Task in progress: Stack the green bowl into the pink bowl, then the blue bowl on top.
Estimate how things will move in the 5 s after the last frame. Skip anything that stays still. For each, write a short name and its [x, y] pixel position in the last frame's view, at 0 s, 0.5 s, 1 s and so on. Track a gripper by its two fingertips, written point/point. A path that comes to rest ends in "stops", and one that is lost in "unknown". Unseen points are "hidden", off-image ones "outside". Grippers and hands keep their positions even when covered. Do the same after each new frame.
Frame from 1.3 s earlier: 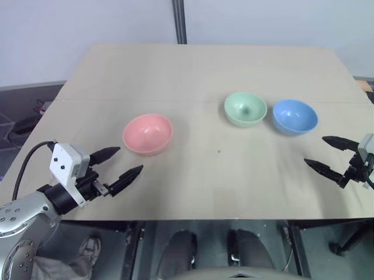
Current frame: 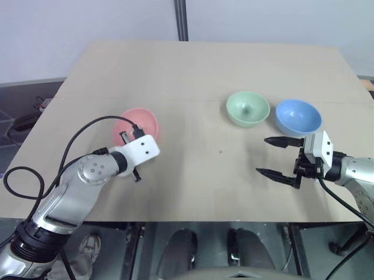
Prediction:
pink bowl: [136, 128] [164, 133] [194, 137] [224, 142] [227, 141] [230, 139] [233, 138] [236, 139] [230, 140] [224, 141] [224, 141]
green bowl: [247, 109] [246, 109] [244, 108] [242, 108] [242, 116] [241, 126] [241, 136] [244, 138] [235, 138] [227, 136] [225, 137]
left gripper: [141, 135]/[144, 140] [155, 132]/[160, 143] [168, 127]/[176, 147] [182, 123]/[192, 150] [168, 128]/[181, 154] [163, 127]/[178, 153] [158, 127]/[174, 153] [164, 128]/[179, 153] [167, 127]/[182, 152] [169, 126]/[185, 150] [170, 125]/[186, 149]
right gripper: [264, 139]/[255, 169] [265, 133]/[256, 161] [266, 123]/[255, 150] [267, 113]/[255, 138] [250, 113]/[244, 138] [243, 123]/[241, 146] [237, 134]/[238, 155] [264, 103]/[251, 126] [268, 98]/[248, 113] [256, 104]/[237, 117] [258, 104]/[239, 117]

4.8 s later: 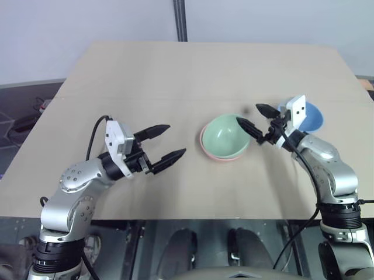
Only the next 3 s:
blue bowl: [300, 117] [299, 117] [297, 115] [292, 109] [255, 103] [229, 135] [226, 135]
left gripper: [171, 125]/[186, 149] [169, 126]/[185, 149] [163, 127]/[179, 151] [158, 128]/[177, 151] [159, 128]/[177, 151] [159, 129]/[177, 151] [146, 129]/[167, 149]
right gripper: [255, 104]/[236, 117] [267, 105]/[248, 119] [290, 113]/[275, 128] [281, 116]/[273, 122] [250, 117]/[241, 129] [235, 138]/[231, 169] [278, 117]/[264, 145]

